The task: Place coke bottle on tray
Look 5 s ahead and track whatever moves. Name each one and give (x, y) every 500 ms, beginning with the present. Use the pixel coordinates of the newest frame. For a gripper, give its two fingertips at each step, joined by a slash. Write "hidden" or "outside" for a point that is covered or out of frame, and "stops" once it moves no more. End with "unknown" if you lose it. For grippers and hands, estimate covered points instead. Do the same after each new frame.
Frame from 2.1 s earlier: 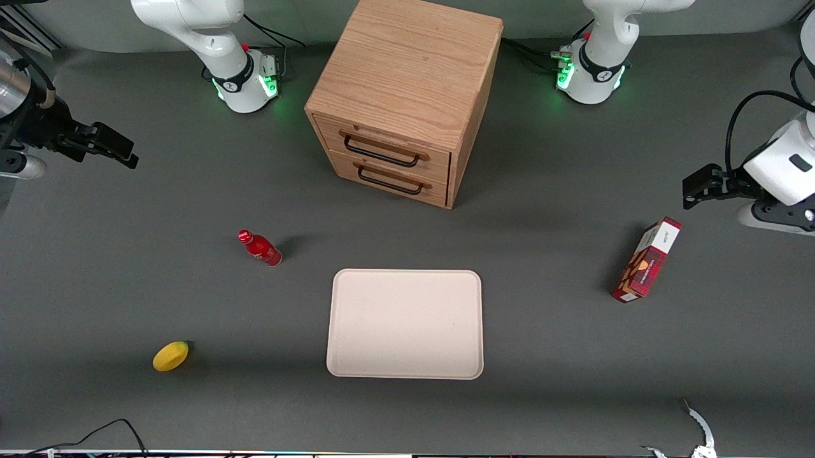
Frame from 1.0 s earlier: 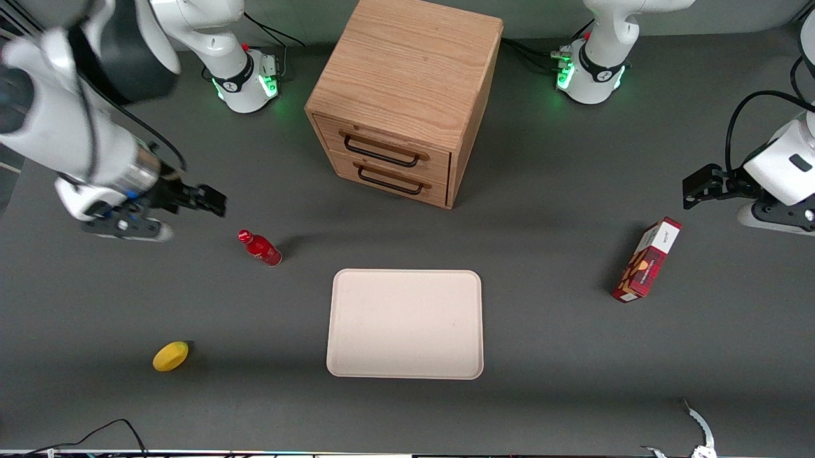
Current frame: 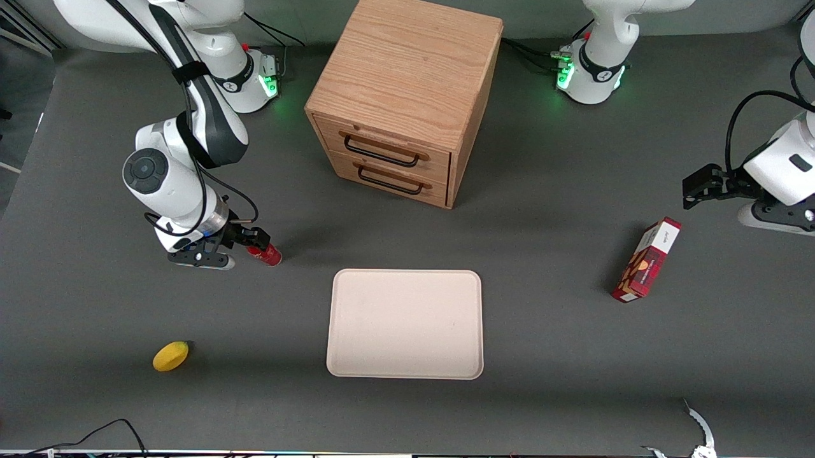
gripper: (233, 246)/(265, 249) (243, 247)/(257, 248) (249, 246)/(249, 246) (238, 243)/(257, 245) (228, 237)/(264, 240) (169, 189)/(214, 195) (83, 136)/(133, 142) (98, 132)/(144, 137) (200, 198)/(237, 200) (221, 226)/(255, 229) (227, 237)/(262, 241)

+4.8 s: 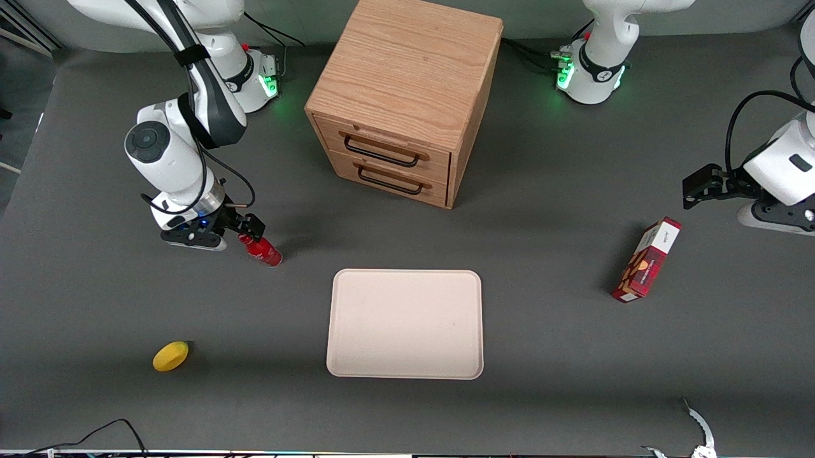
red coke bottle: (261, 248) (261, 248) (261, 248) (256, 248) (233, 235) (252, 235) (307, 314) (339, 344) stops
gripper: (224, 235)/(259, 240) (229, 238)/(261, 242) (236, 243)/(258, 245) (239, 245)/(251, 247) (206, 230)/(221, 232) (222, 233)/(238, 235) (283, 313)/(297, 317) (317, 340)/(329, 345) (321, 342)/(333, 347) (308, 340)/(340, 353) (239, 271)/(286, 283)

